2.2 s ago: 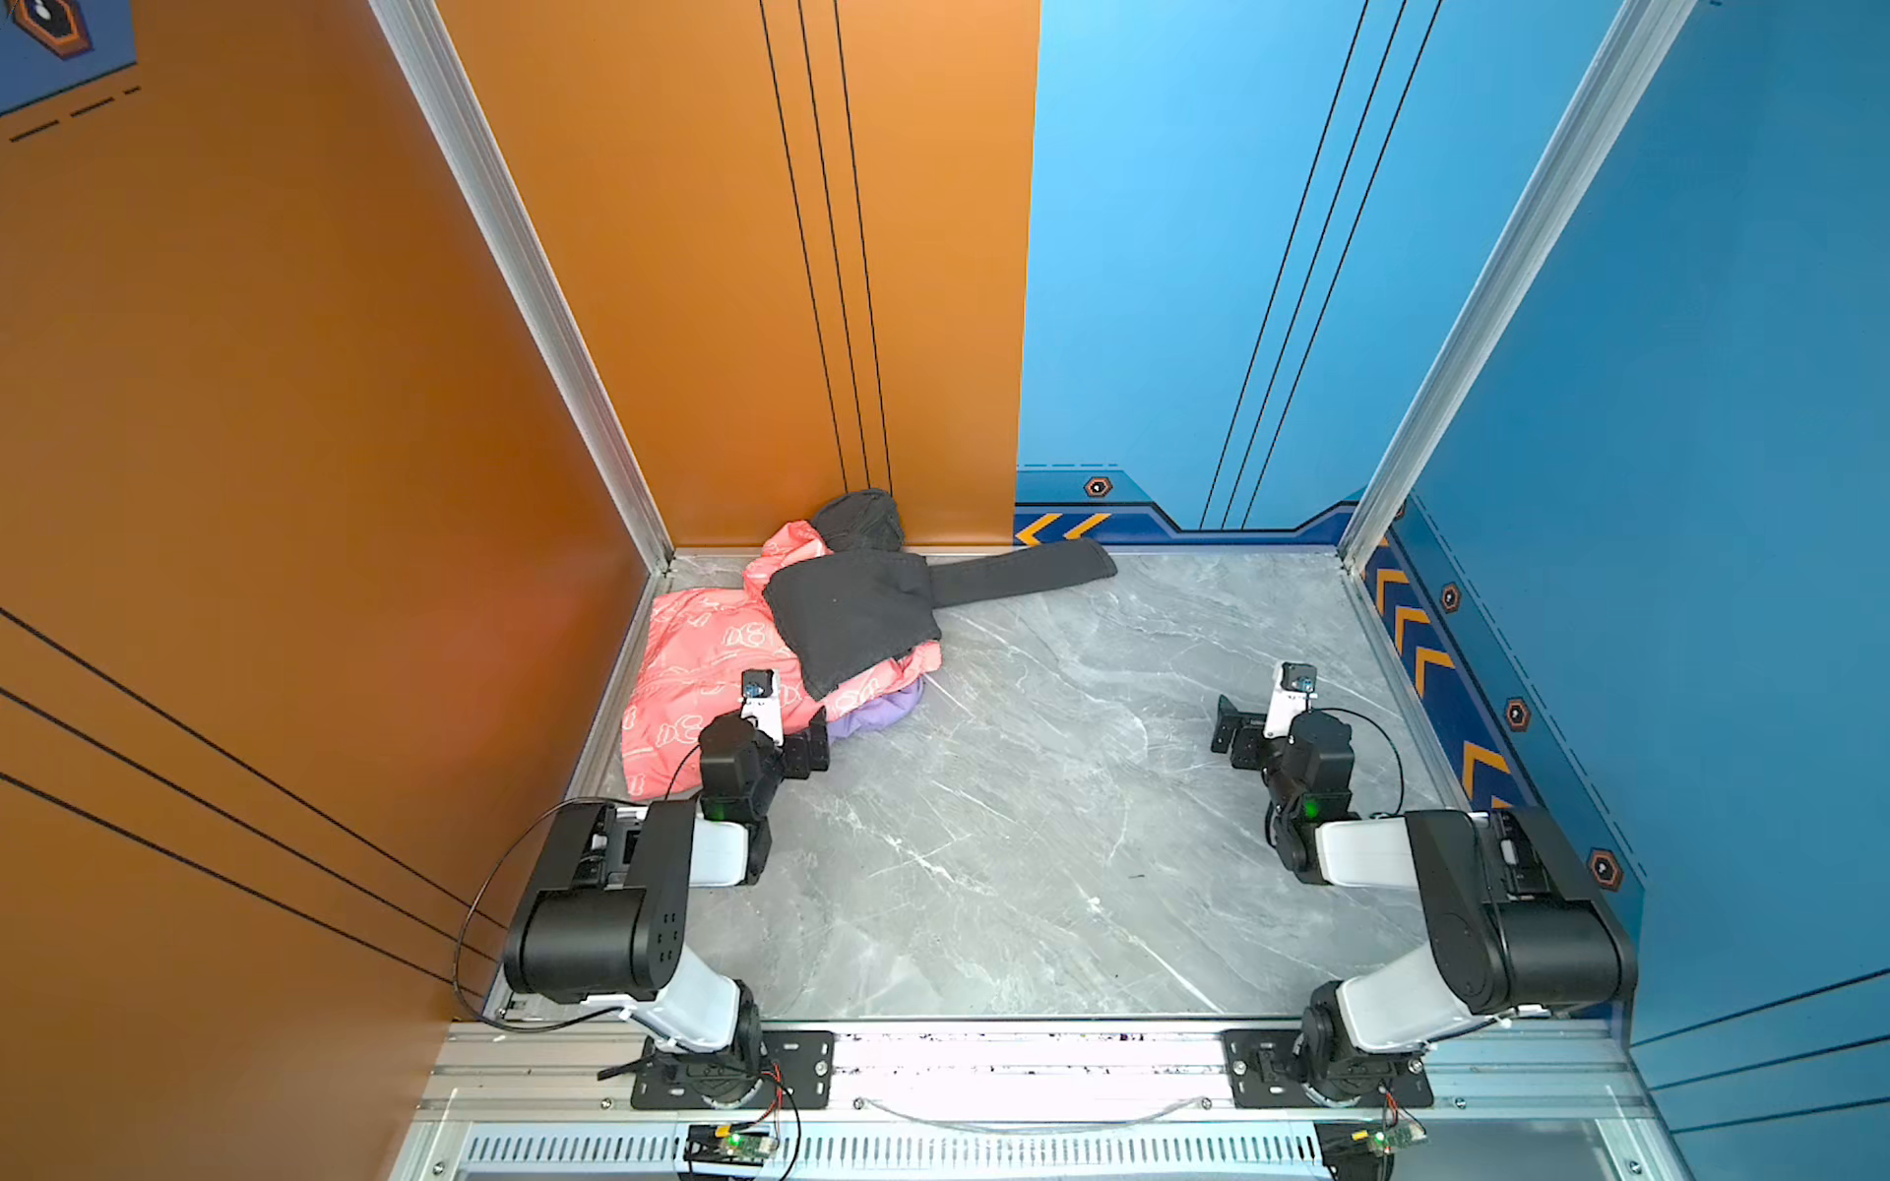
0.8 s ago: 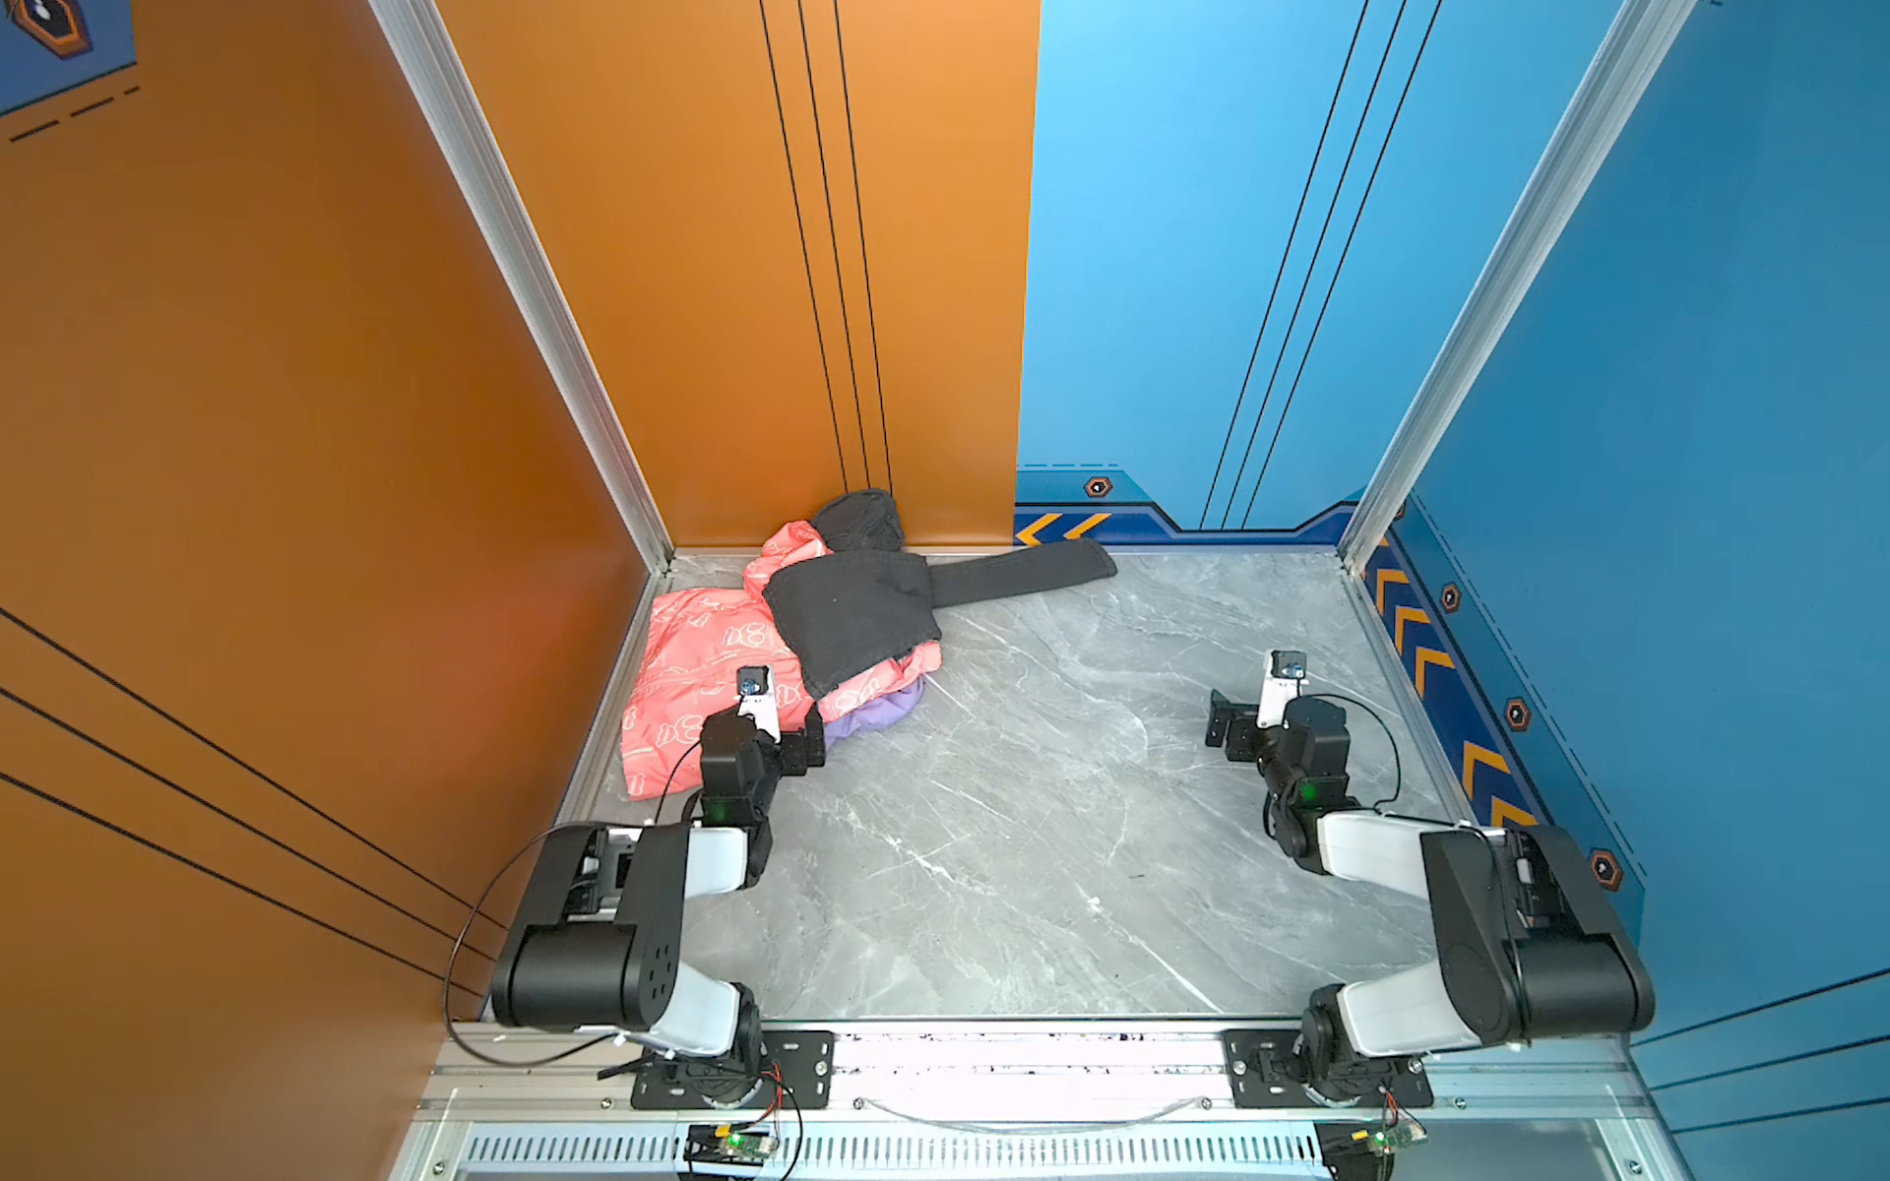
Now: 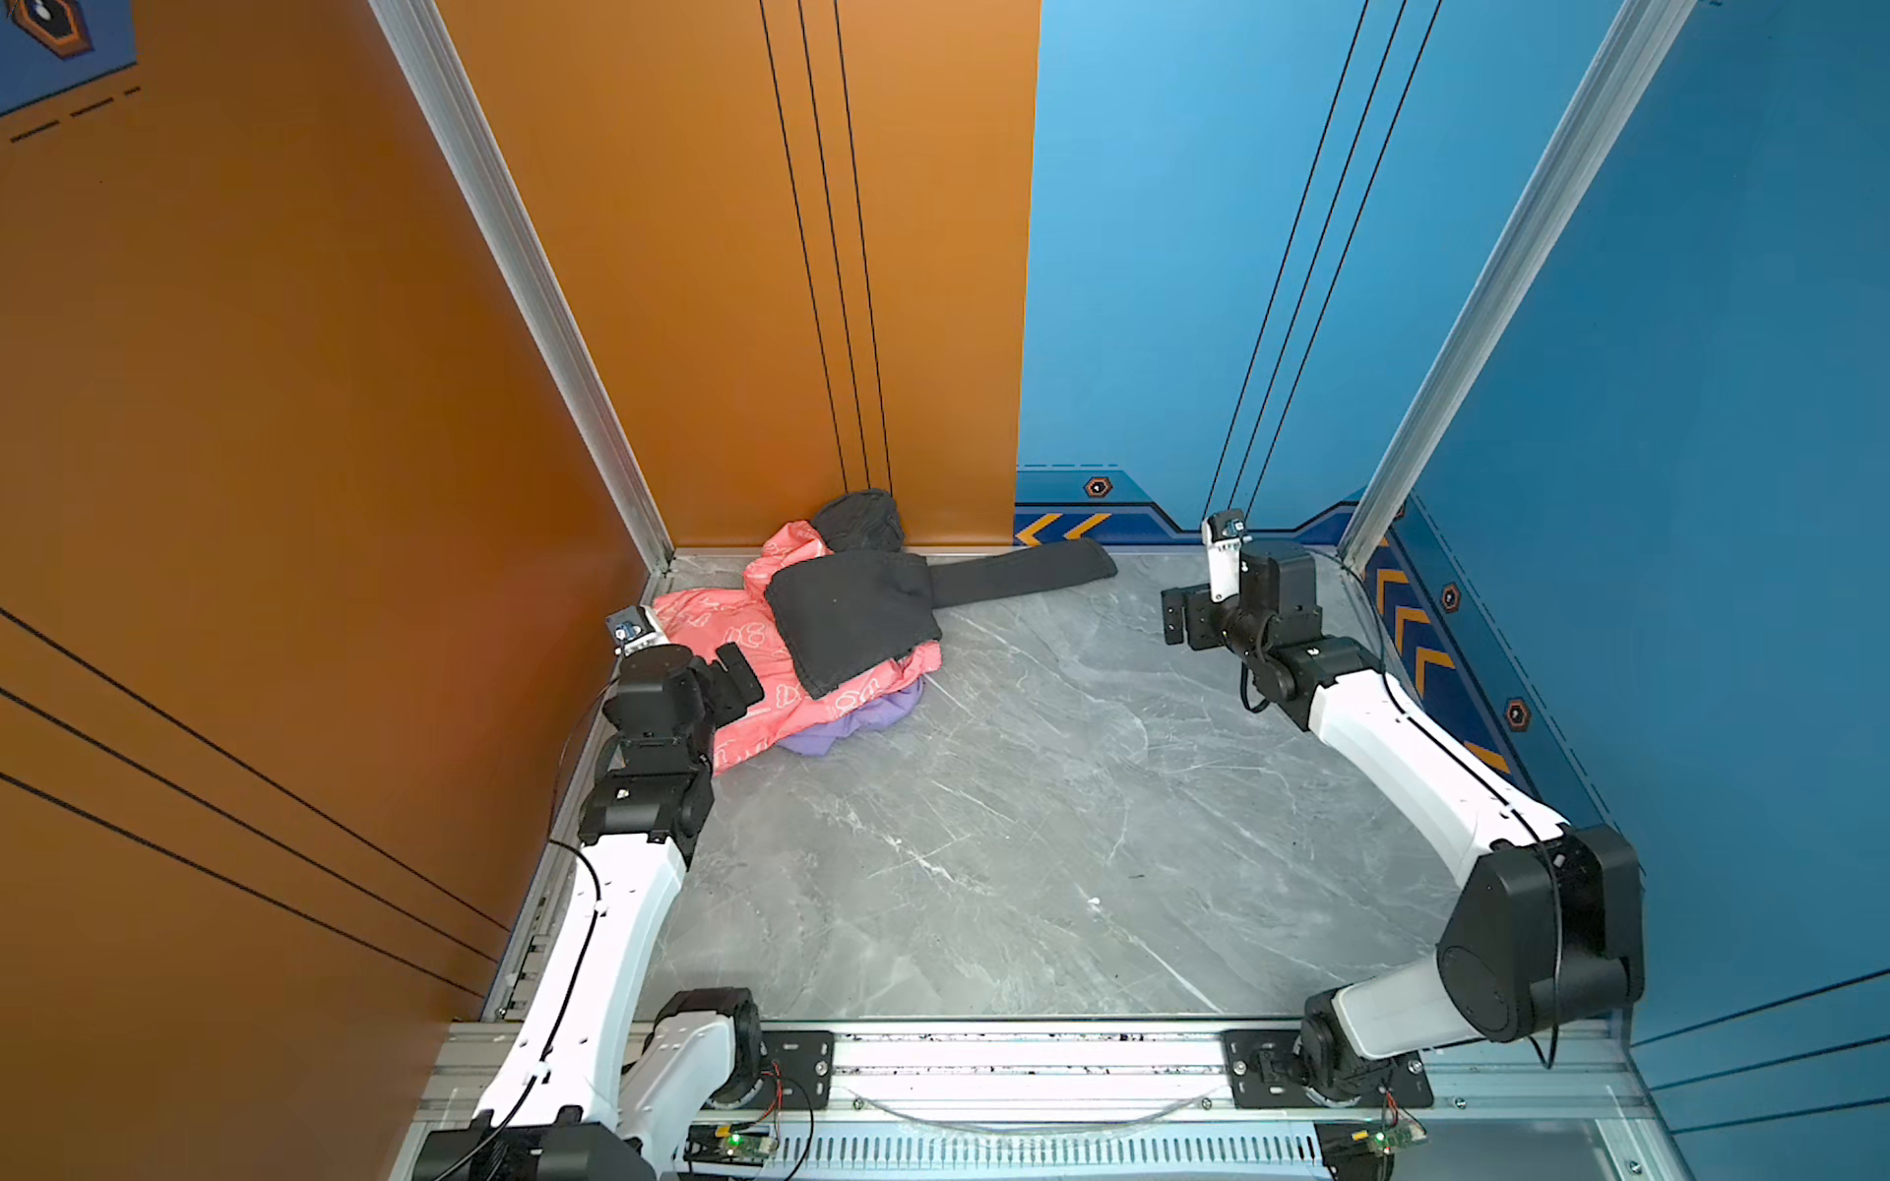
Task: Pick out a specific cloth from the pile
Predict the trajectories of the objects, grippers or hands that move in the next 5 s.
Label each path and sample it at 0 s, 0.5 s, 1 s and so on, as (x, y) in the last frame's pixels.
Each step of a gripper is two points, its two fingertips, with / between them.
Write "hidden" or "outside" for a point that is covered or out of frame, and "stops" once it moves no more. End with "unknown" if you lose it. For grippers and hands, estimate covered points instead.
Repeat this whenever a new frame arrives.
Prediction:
purple cloth: (856, 697) (856, 697) (858, 695) (861, 692) (862, 686) (853, 671) (843, 647) (850, 602) (921, 582) (944, 602) (963, 622)
pink patterned cloth: (741, 664) (741, 664) (741, 664) (741, 661) (741, 657) (742, 649) (748, 647) (765, 676) (783, 717) stops
robot's left gripper: (654, 686)/(732, 650) (751, 743)/(795, 692) (840, 753)/(857, 716) (861, 729)/(868, 707) (868, 705)/(869, 704) (863, 643)/(864, 642) (848, 585)/(848, 583) (845, 492)/(846, 491) (883, 393)/(885, 392) (959, 431)/(960, 431) (977, 459)/(978, 459)
robot's right gripper: (1166, 596)/(1242, 583) (1173, 587)/(1249, 580) (1147, 597)/(1219, 593) (1144, 600)/(1215, 595) (1146, 604)/(1218, 602) (1154, 602)/(1228, 600) (1158, 602)/(1233, 598) (1163, 599)/(1237, 594) (1136, 564)/(1203, 552) (1096, 503)/(1150, 486) (1003, 486)/(1036, 470)

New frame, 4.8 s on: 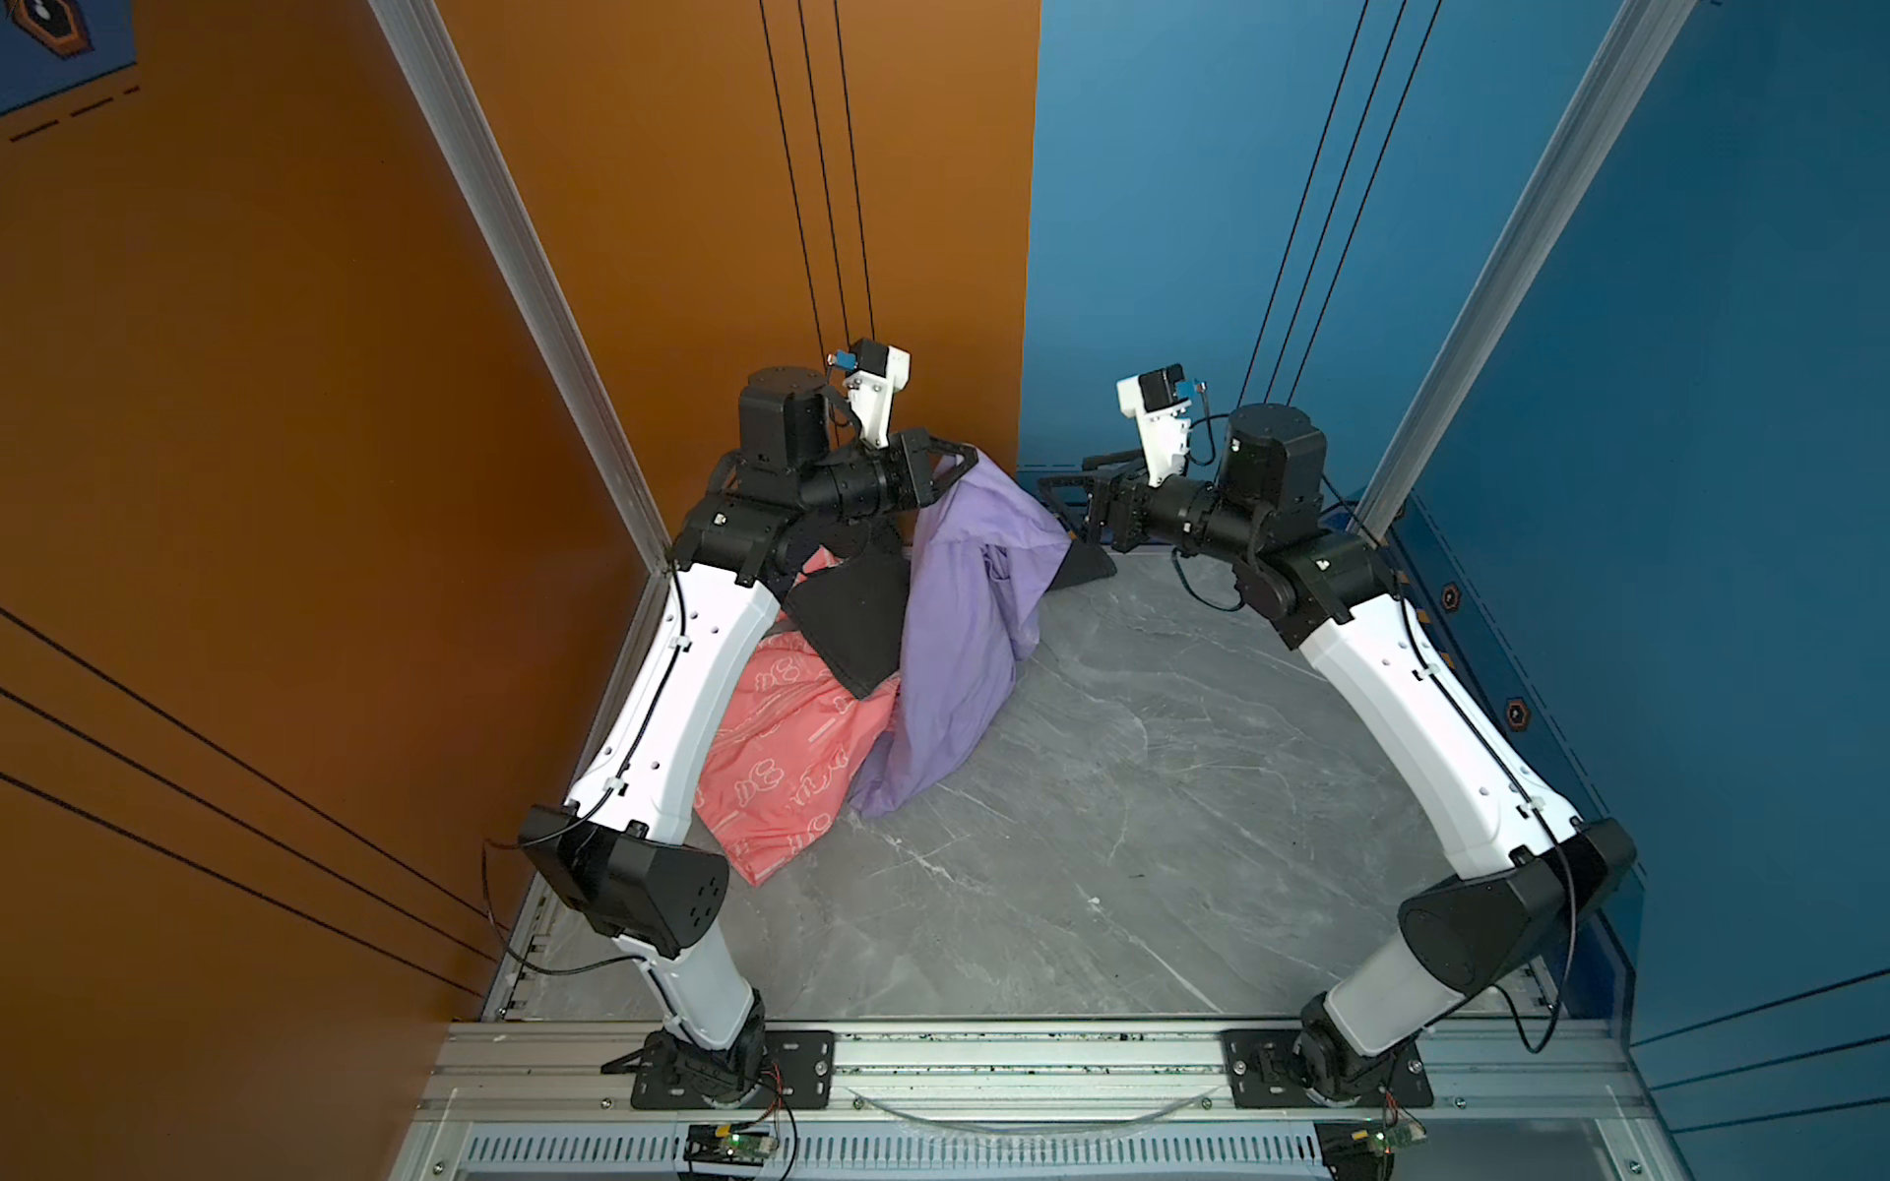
purple cloth: (963, 620) (962, 625) (963, 632) (1023, 588) (1171, 529) (1228, 512) (1252, 529) (1239, 590) (1234, 626) stops
robot's left gripper: (974, 456)/(976, 456) (979, 457)/(980, 456) (963, 458)/(985, 453) (920, 455)/(962, 447) (897, 463)/(956, 454) (884, 463)/(945, 453) (881, 461)/(942, 451) (876, 475)/(939, 465) (876, 474)/(940, 464) (853, 496)/(923, 488) (799, 564)/(876, 554)
robot's right gripper: (1041, 485)/(1083, 466) (977, 490)/(992, 482) (985, 481)/(987, 481) (1088, 430)/(1091, 429) (1252, 378)/(1255, 378) (1288, 354)/(1290, 355) (1337, 355)/(1340, 355) (1270, 563)/(1284, 569) (1285, 551)/(1348, 589) (1187, 576)/(1244, 606) (1180, 655)/(1231, 694)

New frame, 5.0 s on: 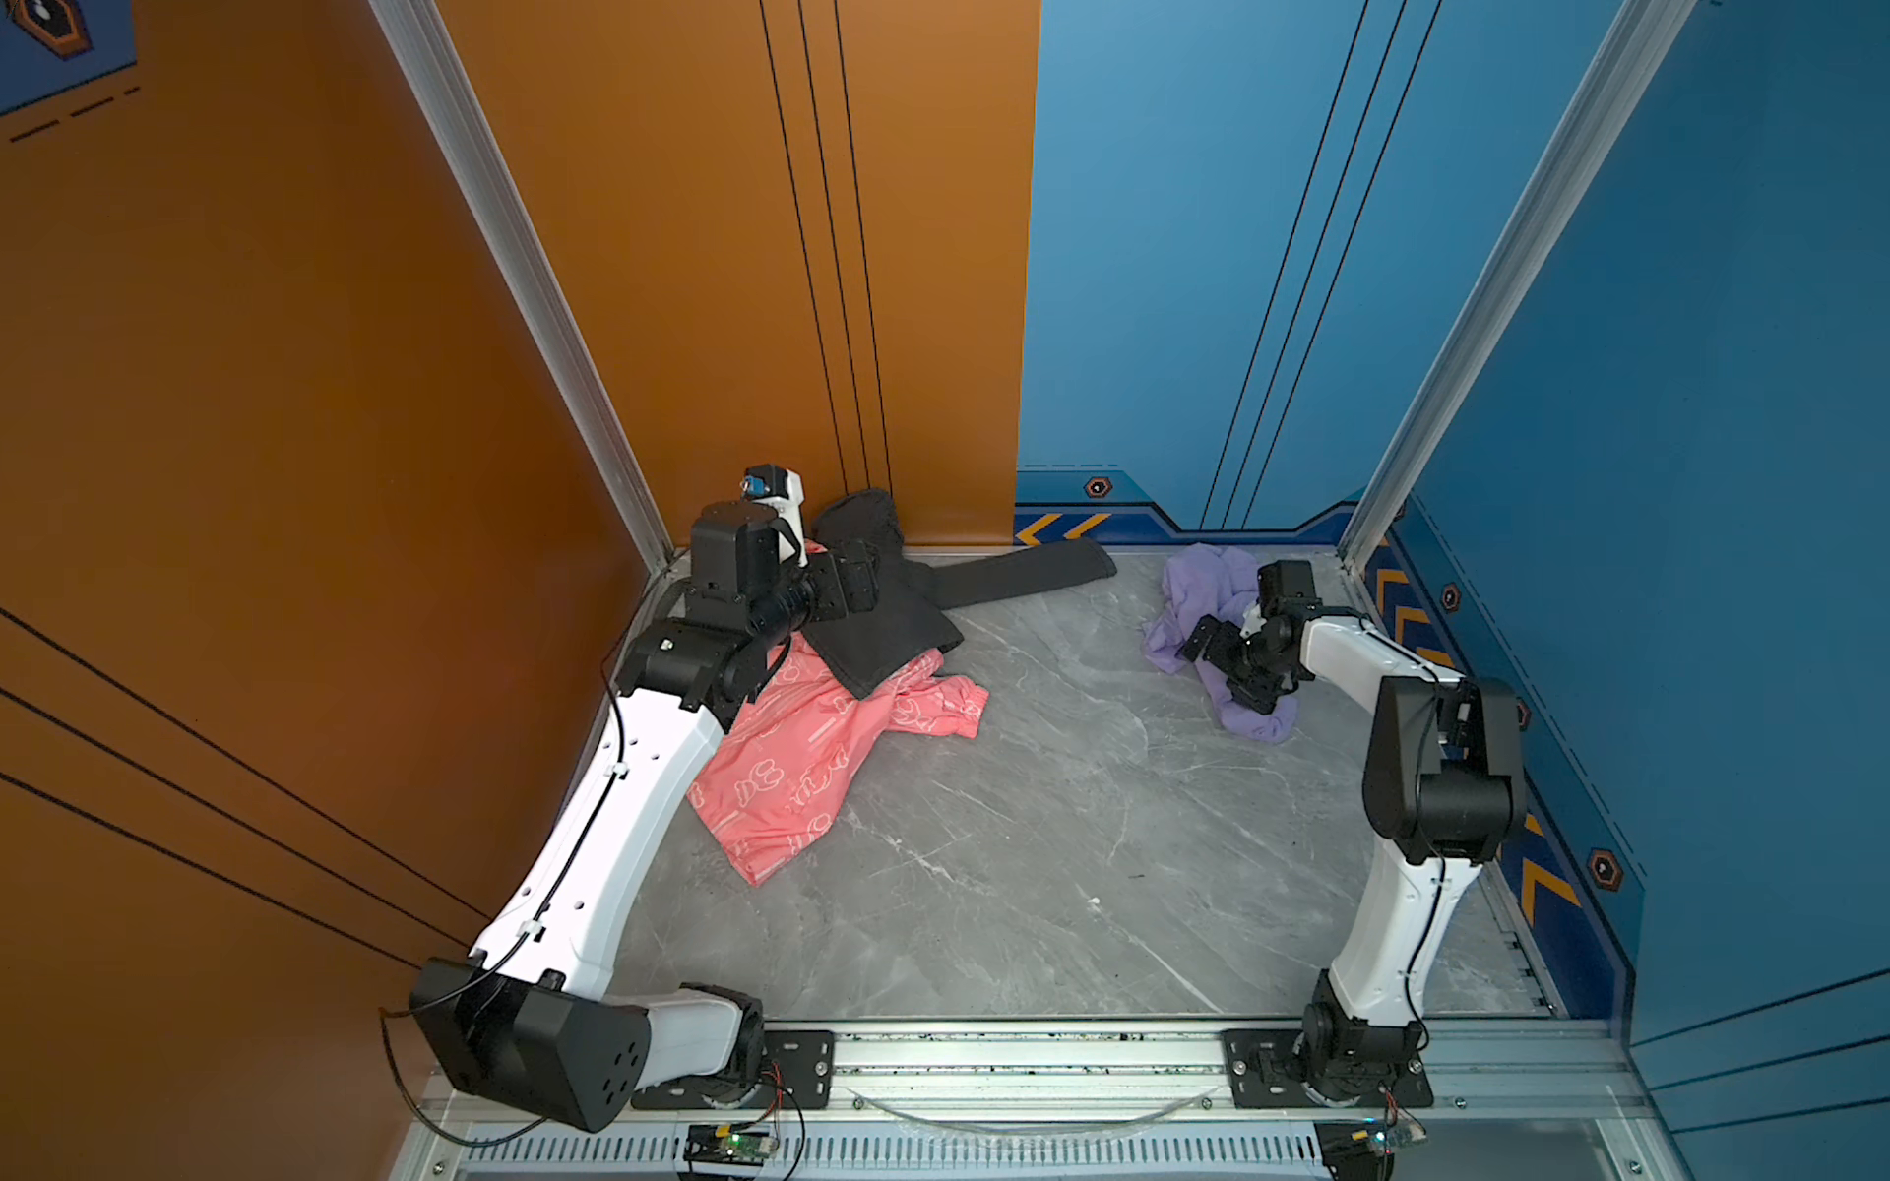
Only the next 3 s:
robot's left gripper: (799, 564)/(876, 554) (721, 658)/(802, 645) (712, 724)/(787, 712) (739, 717)/(810, 715) stops
robot's right gripper: (1180, 655)/(1231, 694) (1247, 576)/(1310, 604) (1268, 728)/(1340, 753) (1258, 719)/(1329, 740) (1220, 703)/(1290, 709) stops

